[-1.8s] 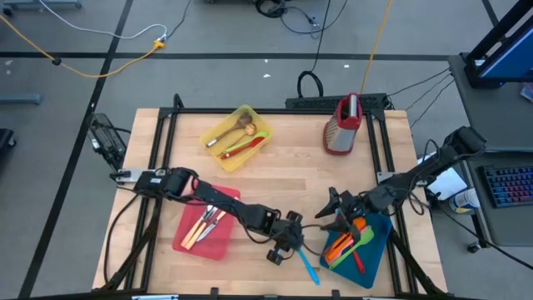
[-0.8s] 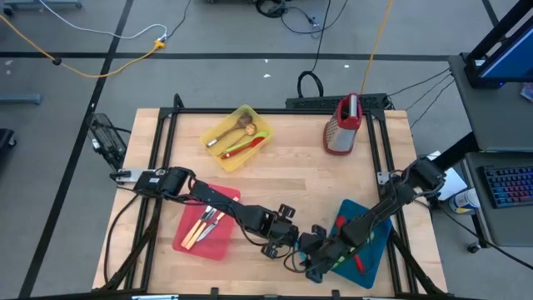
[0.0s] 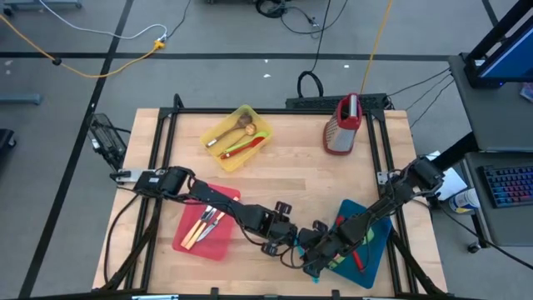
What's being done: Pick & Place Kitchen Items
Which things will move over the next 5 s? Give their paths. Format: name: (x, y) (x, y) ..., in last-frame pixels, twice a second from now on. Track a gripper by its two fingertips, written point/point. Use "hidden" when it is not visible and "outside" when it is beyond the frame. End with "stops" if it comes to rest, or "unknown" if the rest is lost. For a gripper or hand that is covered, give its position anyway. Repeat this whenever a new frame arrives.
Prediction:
robot's left gripper: (283, 223)/(280, 230) (271, 211)/(269, 219) (262, 211)/(260, 219) (260, 217)/(257, 224) (260, 215)/(258, 222) (260, 214)/(258, 222) (281, 236)/(279, 244) (283, 234)/(280, 245) (280, 241)/(278, 246) (278, 243)/(278, 243) (276, 242)/(276, 242)
robot's right gripper: (303, 256)/(306, 246) (307, 240)/(310, 229) (304, 250)/(307, 239) (302, 259)/(304, 249) (297, 254)/(299, 245) (295, 235)/(295, 233) (295, 248)/(296, 247) (300, 259)/(302, 250) (304, 248)/(304, 247) (296, 251)/(296, 249) (294, 257)/(296, 248)

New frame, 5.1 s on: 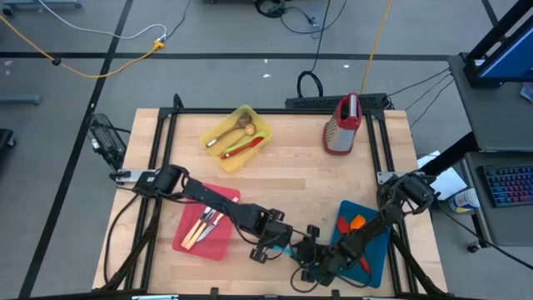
robot's left gripper: (275, 243)/(275, 243) (272, 243)/(272, 244) (275, 238)/(272, 247) (279, 241)/(275, 251) (277, 243)/(274, 251) (277, 251)/(276, 253) (277, 251)/(277, 253) (274, 246)/(274, 248) (272, 246)/(272, 248) (284, 251)/(284, 253) (294, 257)/(293, 266)
robot's right gripper: (295, 256)/(297, 246) (300, 253)/(300, 249) (288, 250)/(288, 244) (284, 245)/(284, 240) (283, 242)/(283, 242) (284, 247)/(284, 244) (294, 261)/(292, 252) (300, 264)/(298, 255) (309, 265)/(307, 257) (305, 253)/(304, 251) (304, 252)/(303, 250)

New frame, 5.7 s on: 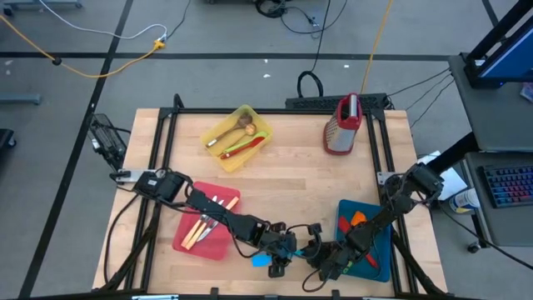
blue spoon: (282, 257) (282, 255) (284, 252) (293, 247) (304, 242) (316, 236) (329, 231) (341, 228) (352, 227) (364, 226) (355, 242)
robot's left gripper: (290, 256)/(290, 265) (293, 252)/(292, 256) (294, 250)/(294, 252) (297, 246)/(297, 248) (298, 246)/(297, 248) (303, 238)/(302, 249) (300, 224)/(299, 235) (297, 220)/(296, 231) stops
robot's right gripper: (301, 249)/(301, 246) (299, 247)/(299, 245) (298, 251)/(298, 246) (297, 254)/(296, 248) (297, 251)/(296, 249) (302, 248)/(302, 246) (337, 239)/(337, 237) (381, 253)/(381, 252) (400, 269)/(401, 268) (379, 237)/(380, 235) (369, 253)/(370, 251)

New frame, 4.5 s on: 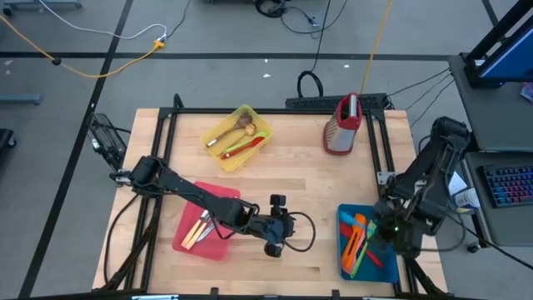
blue spoon: (364, 226) (355, 242) stops
robot's left gripper: (296, 219)/(295, 230) (296, 219)/(296, 230) (296, 219)/(296, 230) (282, 199)/(284, 210) (235, 171)/(241, 180) (216, 158)/(224, 166) (201, 161)/(207, 171) (227, 186)/(227, 199) (215, 173)/(214, 184) (210, 171)/(208, 182) (203, 167)/(202, 178)
robot's right gripper: (379, 237)/(380, 235) (369, 253)/(370, 251) (359, 251)/(361, 244) (347, 243)/(347, 237) (314, 222)/(313, 215) (314, 207)/(312, 200) (334, 194)/(332, 187) (343, 196)/(340, 190) (353, 197)/(350, 191) stops

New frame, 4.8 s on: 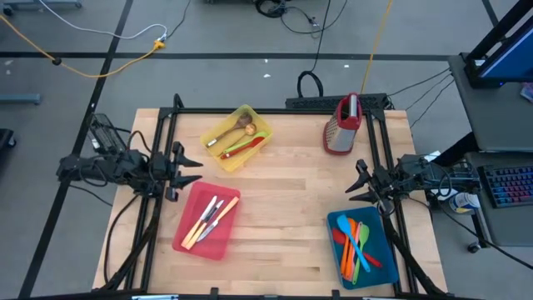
robot's right gripper: (353, 197)/(350, 191) (352, 198)/(348, 192) (345, 200)/(342, 194) stops

